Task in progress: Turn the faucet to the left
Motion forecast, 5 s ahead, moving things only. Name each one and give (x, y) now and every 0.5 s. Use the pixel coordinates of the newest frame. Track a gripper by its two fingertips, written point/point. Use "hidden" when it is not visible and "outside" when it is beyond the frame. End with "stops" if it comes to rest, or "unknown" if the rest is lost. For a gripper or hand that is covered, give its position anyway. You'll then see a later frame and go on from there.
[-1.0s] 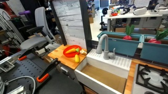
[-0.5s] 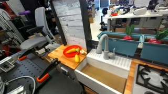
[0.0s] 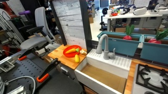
gripper: outside outside outside (91, 0)/(73, 2) (104, 25)/(87, 22) (110, 36)/(95, 31) (107, 45)/(94, 40) (104, 47)/(98, 44) (101, 46)/(98, 45) (98, 45)/(95, 43) (87, 35)/(85, 33)

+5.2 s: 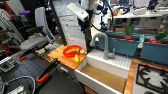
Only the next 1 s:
gripper: (84, 33)/(82, 32) (87, 35)/(82, 31) (84, 41)/(74, 35)

